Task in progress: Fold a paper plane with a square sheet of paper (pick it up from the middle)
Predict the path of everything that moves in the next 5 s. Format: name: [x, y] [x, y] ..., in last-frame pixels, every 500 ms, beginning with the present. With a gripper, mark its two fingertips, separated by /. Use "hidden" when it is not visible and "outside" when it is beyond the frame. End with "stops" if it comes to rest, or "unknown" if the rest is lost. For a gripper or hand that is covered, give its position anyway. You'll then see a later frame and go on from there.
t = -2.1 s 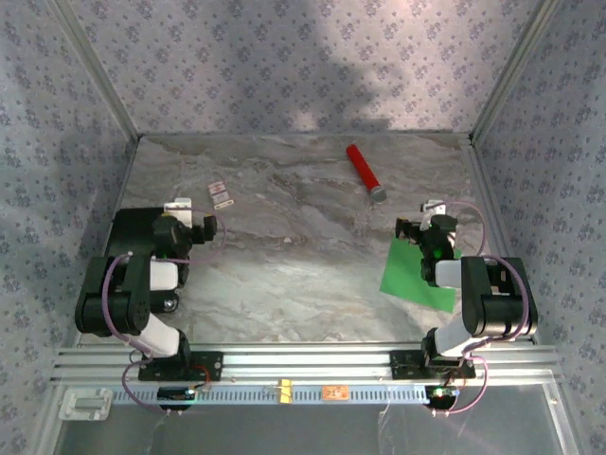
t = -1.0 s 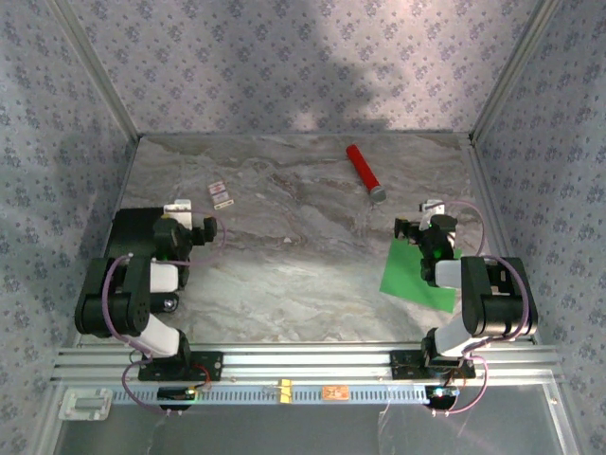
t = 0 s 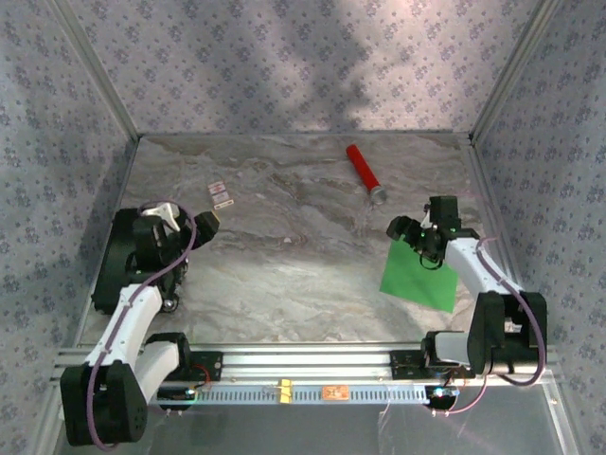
green square paper sheet: [421, 271] [414, 270] [377, 266] [367, 267] [355, 266] [334, 259] [324, 258] stops
robot's left gripper: [189, 229]/[213, 216] [217, 247]/[237, 235] [261, 261]/[285, 259] [257, 256]/[286, 258] [249, 246]/[274, 244] [256, 260]/[283, 261] [266, 259]/[293, 261] [290, 249]/[322, 255] [288, 244]/[320, 251] [312, 251]/[343, 255] [305, 256]/[336, 257]
robot's right gripper: [393, 231]/[418, 247] [383, 246]/[408, 262] [342, 246]/[366, 259] [337, 239]/[362, 253] [348, 253]/[373, 268] [320, 244]/[343, 259] [341, 234]/[362, 253] [376, 244]/[396, 265] [380, 252]/[401, 273] stops

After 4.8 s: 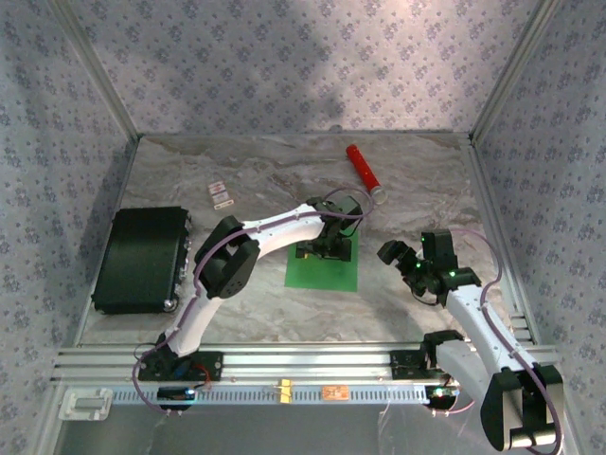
robot's left gripper: [308, 256]/[339, 258] [304, 256]/[335, 257] [305, 257]/[335, 258] [305, 257]/[334, 258] [310, 256]/[331, 258] [309, 259]/[323, 261] [299, 260]/[311, 257] [313, 250]/[322, 244] [324, 247]/[331, 241] [321, 257]/[329, 251] [317, 263]/[326, 257]
robot's right gripper: [382, 254]/[403, 276] [382, 255]/[403, 277] [381, 257]/[403, 279] [381, 257]/[403, 279] [381, 258]/[402, 280] [382, 257]/[403, 280] [382, 252]/[403, 275] [381, 244]/[399, 263] [371, 245]/[389, 262] [356, 245]/[375, 258] [354, 246]/[373, 259]

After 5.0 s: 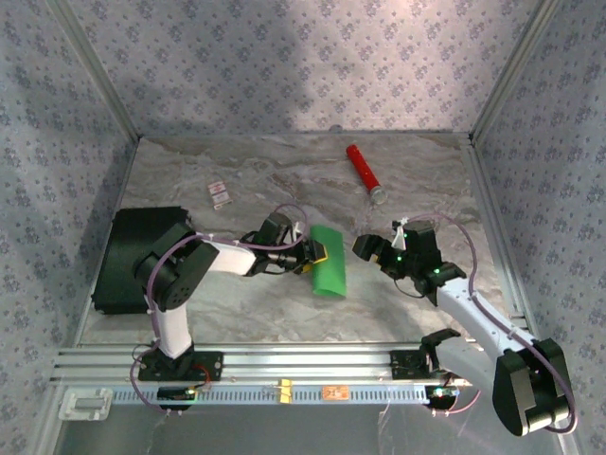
green square paper sheet: [328, 261] [321, 261] [316, 262] [312, 262] [312, 263] [312, 263] [312, 263] [316, 264] stops
robot's left gripper: [317, 263]/[326, 257] [307, 264]/[320, 258] [299, 263]/[313, 258] [293, 263]/[305, 260] [293, 263]/[305, 260] [293, 263]/[306, 260] [294, 263]/[307, 262] [294, 264]/[312, 261] [301, 265]/[316, 258] [305, 266]/[316, 260] [307, 268]/[316, 263]
robot's right gripper: [354, 246]/[373, 259] [350, 247]/[370, 259] [348, 248]/[367, 261] [342, 252]/[357, 261] [334, 254]/[344, 259] [326, 257]/[331, 259] [321, 260]/[323, 262] [326, 265]/[327, 266] stops

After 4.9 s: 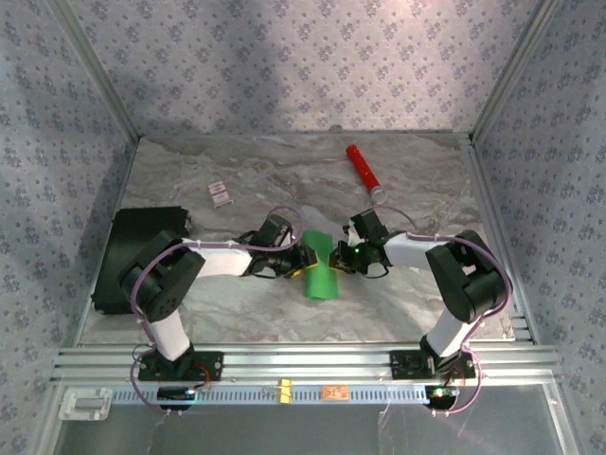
robot's right gripper: [330, 266]/[331, 266] [328, 256]/[332, 258] [338, 246]/[344, 249] [347, 249]/[352, 253] [348, 251]/[353, 255] [348, 253]/[353, 257] stops

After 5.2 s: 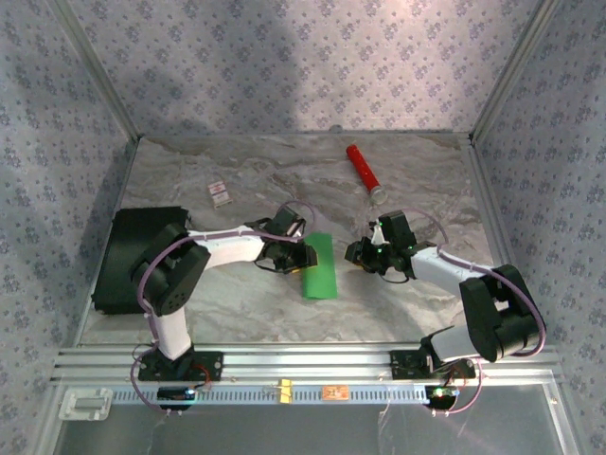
robot's right gripper: [345, 257]/[350, 260] [344, 259]/[350, 263] [344, 260]/[349, 264] [344, 260]/[349, 264] [343, 261]/[348, 264] [332, 261]/[333, 262] [341, 255]/[342, 256] [358, 260]/[360, 261] [346, 257]/[348, 258] [326, 257]/[327, 257] [327, 266]/[327, 266]

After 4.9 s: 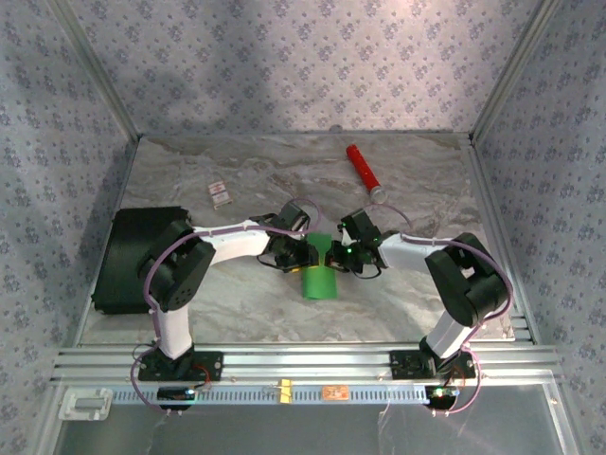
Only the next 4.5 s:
robot's left gripper: [301, 270]/[313, 267] [301, 267]/[315, 264] [301, 249]/[304, 247] [316, 252]/[316, 252] [312, 262]/[312, 262] [308, 267]/[308, 267] [309, 255]/[309, 255] [305, 258]/[305, 258] [307, 252]/[307, 252] [306, 250]/[306, 250]

